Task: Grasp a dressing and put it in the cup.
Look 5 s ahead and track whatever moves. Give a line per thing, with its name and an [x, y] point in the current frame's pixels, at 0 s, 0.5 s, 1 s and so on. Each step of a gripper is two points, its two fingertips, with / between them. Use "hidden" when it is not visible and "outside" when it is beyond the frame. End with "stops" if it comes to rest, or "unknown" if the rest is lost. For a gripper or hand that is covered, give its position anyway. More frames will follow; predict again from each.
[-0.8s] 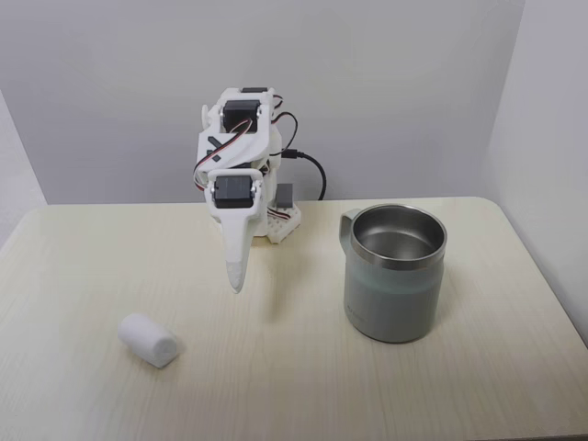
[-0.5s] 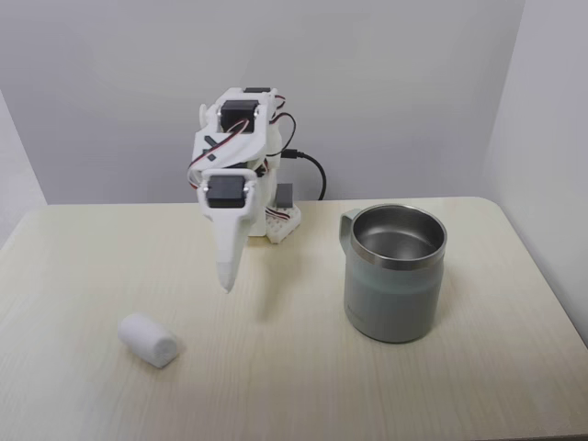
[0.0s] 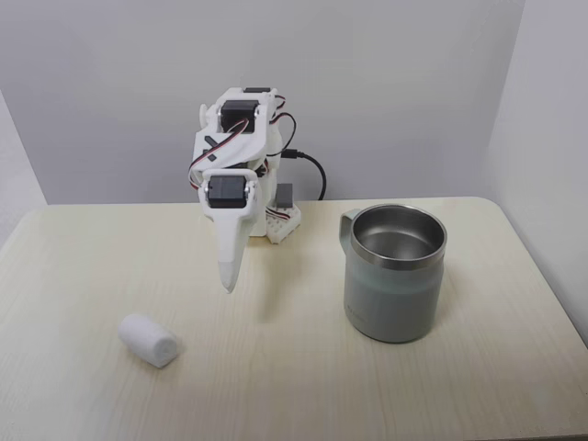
white gauze roll: [148, 340] [148, 340] [148, 340] [148, 340] [148, 340] [148, 339] [149, 332] [146, 299] [161, 230] [248, 190] [348, 188]
white robot gripper: [230, 292]/[231, 286] [188, 276]/[204, 270] [147, 260]/[177, 255] [106, 244]/[151, 239] [111, 305]/[154, 285] [118, 352]/[156, 323] [131, 343]/[155, 322] [129, 310]/[151, 290] [145, 242]/[164, 228] [243, 204]/[246, 195] [355, 202]/[340, 190]

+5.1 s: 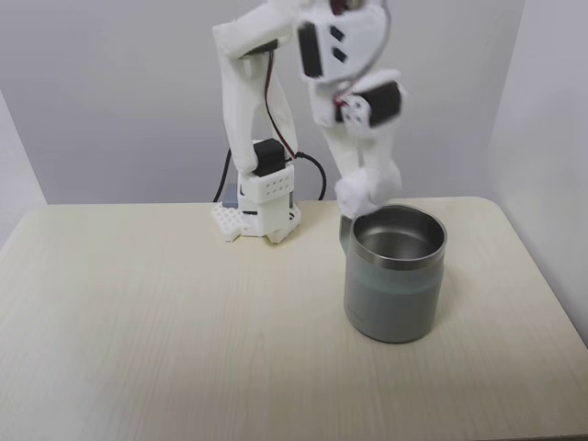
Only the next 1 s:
white gauze roll: [368, 189] [388, 209] hidden
white robot gripper: [379, 203]/[359, 190] [401, 221]/[378, 209] [416, 225]/[379, 211]

